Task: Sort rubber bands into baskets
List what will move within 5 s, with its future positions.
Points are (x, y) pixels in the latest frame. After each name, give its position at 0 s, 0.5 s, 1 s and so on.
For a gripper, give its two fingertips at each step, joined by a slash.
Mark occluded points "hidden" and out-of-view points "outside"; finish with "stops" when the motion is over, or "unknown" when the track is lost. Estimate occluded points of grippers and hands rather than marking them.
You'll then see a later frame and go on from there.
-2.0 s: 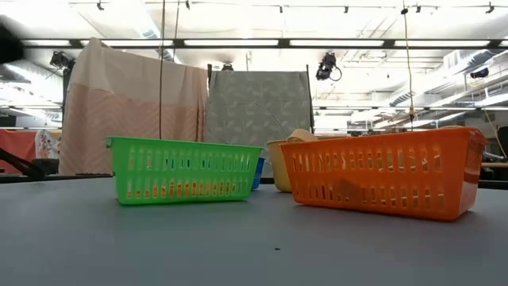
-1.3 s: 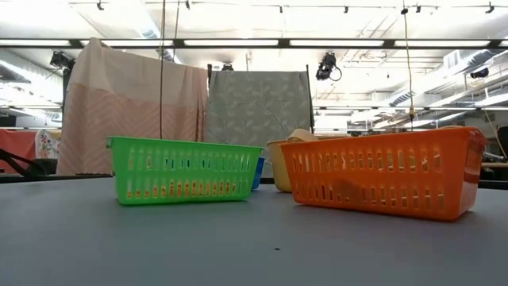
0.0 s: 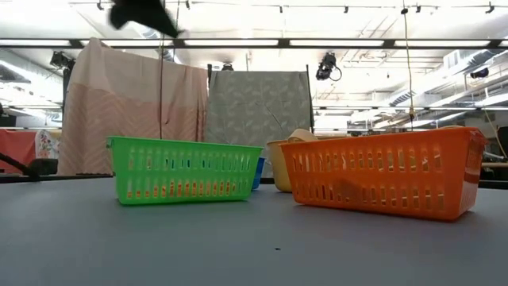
red rubber band: (172, 68) (214, 110) (228, 125) hidden hidden hidden hidden hidden hidden hidden hidden
robot's left gripper: (176, 38)/(176, 38) (219, 82)/(219, 82) (237, 106)/(237, 106) (232, 110)/(239, 108) (199, 63)/(206, 49) (150, 59)/(149, 42) (132, 60)/(132, 60) stops
robot's right gripper: outside outside outside outside outside outside outside outside (371, 39)/(370, 39) (375, 80)/(374, 84) (384, 56)/(381, 63)

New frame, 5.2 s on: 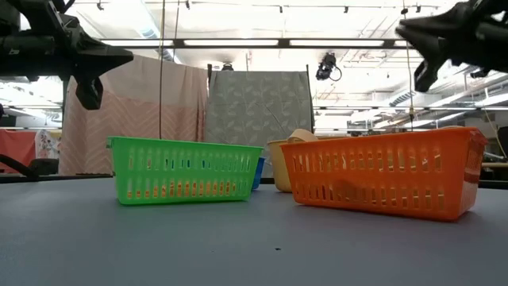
robot's left gripper: (132, 56)/(132, 55) (136, 61)/(136, 61) (136, 61)/(136, 60) (123, 67)/(122, 67) (129, 75)/(128, 74) (129, 67)/(129, 67) stops
robot's right gripper: (396, 28)/(392, 35) outside/(413, 1) outside/(413, 1) outside/(413, 1) outside/(413, 1) outside/(413, 1) outside/(413, 1) (403, 42)/(400, 45) (403, 72)/(400, 75) stops

